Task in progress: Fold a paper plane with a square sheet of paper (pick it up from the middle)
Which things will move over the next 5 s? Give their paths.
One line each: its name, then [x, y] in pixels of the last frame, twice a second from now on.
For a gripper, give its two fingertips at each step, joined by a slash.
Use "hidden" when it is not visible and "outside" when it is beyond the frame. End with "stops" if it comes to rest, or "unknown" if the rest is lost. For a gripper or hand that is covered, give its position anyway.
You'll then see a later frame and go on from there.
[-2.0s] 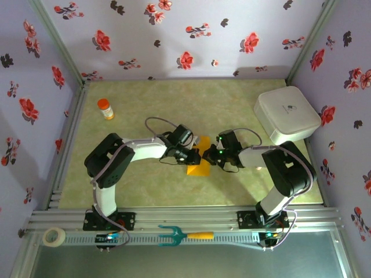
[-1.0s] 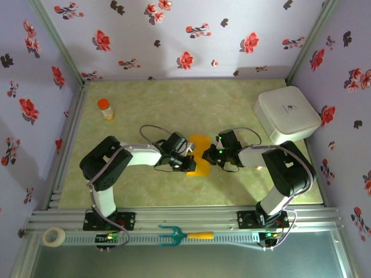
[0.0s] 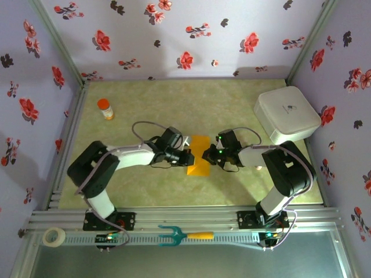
robot's left gripper: [195, 163]/[195, 163] [192, 170]/[192, 170] [192, 170]/[192, 170] [192, 170]/[192, 170] [192, 169]/[192, 169] [192, 169]/[193, 169] [193, 171]/[193, 171] [195, 156]/[196, 156] [197, 157]/[197, 157] [195, 164]/[195, 164] [194, 165]/[195, 165]
robot's right gripper: [203, 158]/[203, 158] [204, 157]/[204, 158] [197, 159]/[197, 159] [196, 164]/[196, 164] [201, 159]/[201, 160] [210, 153]/[210, 154] [215, 151]/[216, 152] [209, 163]/[212, 166] [207, 165]/[211, 168] [205, 166]/[211, 170] [204, 166]/[210, 171]

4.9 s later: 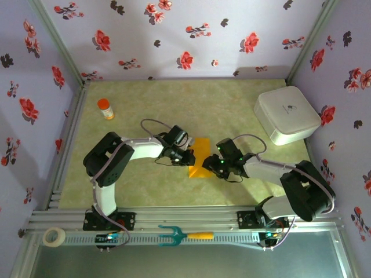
orange folded paper: [199, 158] [199, 156] [200, 156] [199, 156] [199, 156] [206, 143] [219, 141] [210, 149] [197, 152] stops
robot's left gripper: [194, 165]/[195, 165] [195, 165]/[195, 165] [195, 165]/[195, 165] [195, 165]/[195, 165] [194, 158]/[197, 158] [179, 137]/[185, 137] [159, 142]/[166, 142] [139, 139]/[148, 137] [131, 144]/[146, 141] [137, 149]/[152, 145] [164, 150]/[173, 147]
robot's right gripper: [204, 167]/[211, 171] [200, 161]/[207, 166] [203, 152]/[210, 158] [205, 152]/[208, 154] [208, 153]/[208, 153] [211, 138]/[211, 138] [218, 134]/[218, 134] [206, 143]/[206, 143] [185, 152]/[188, 151] [198, 143]/[204, 145] [204, 151]/[205, 152]

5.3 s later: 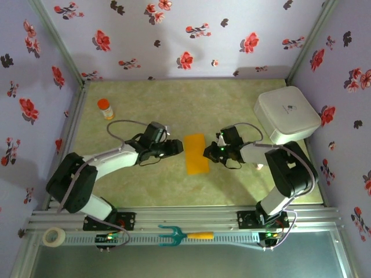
robot's left gripper: [174, 151]/[182, 148] [179, 154]/[186, 151] [183, 157]/[189, 154] [186, 157]/[190, 155] [188, 155]/[188, 155] [185, 153]/[185, 153] stops
robot's right gripper: [204, 155]/[205, 156] [203, 157]/[204, 157] [203, 156]/[204, 157] [203, 156]/[204, 157] [203, 155]/[204, 157] [196, 151]/[202, 152] [184, 173]/[192, 164] [185, 172]/[192, 162] [186, 169]/[190, 162] [187, 168]/[189, 164] [188, 166]/[188, 165]

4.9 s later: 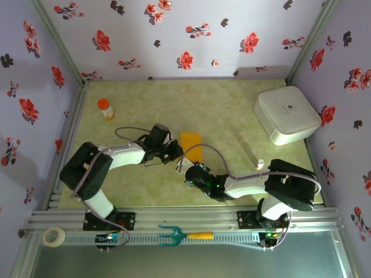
orange folded paper: [191, 152] [190, 154] [187, 157] [184, 161] stops
robot's left gripper: [183, 154]/[184, 154] [176, 151]/[180, 148] [169, 147]/[173, 144] [183, 148]/[184, 147] [184, 154]/[185, 154] [184, 154]/[185, 154] [184, 154]/[185, 154] [184, 154]/[185, 154] [184, 154]/[185, 154] [184, 154]/[186, 153] [179, 142]/[182, 141]
robot's right gripper: [187, 166]/[189, 164] [188, 167]/[188, 167] [180, 174]/[180, 174] [179, 177]/[179, 177] [181, 175]/[181, 174] [186, 169]/[187, 169] [189, 169]/[189, 169] stops

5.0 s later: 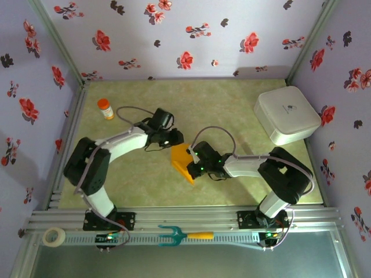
robot's left gripper: [179, 142]/[182, 141] [178, 157]/[178, 157] [183, 161]/[183, 161] [183, 163]/[183, 162] [183, 166]/[183, 166] stops
robot's right gripper: [189, 169]/[190, 169] [190, 167]/[190, 167] [190, 166]/[190, 166] [190, 166]/[190, 166] [190, 166]/[190, 166] [190, 160]/[197, 158] [185, 169]/[186, 169] [182, 174]/[182, 173] [183, 175]/[184, 175] [185, 176]/[185, 176] [188, 178]/[188, 178]

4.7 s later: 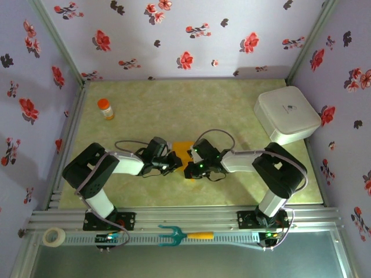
robot's left gripper: [183, 166]/[183, 165] [183, 166]/[183, 165] [183, 166]/[183, 166] [183, 165]/[183, 165] [183, 165]/[183, 165] [184, 162]/[185, 162] [185, 165]/[185, 164] [179, 163]/[179, 163] [174, 160]/[174, 159] [170, 155]/[170, 155] [180, 160]/[180, 160]
robot's right gripper: [185, 176]/[186, 176] [189, 179]/[189, 179] [194, 183]/[194, 183] [184, 169]/[184, 169] [188, 172]/[189, 172] stops

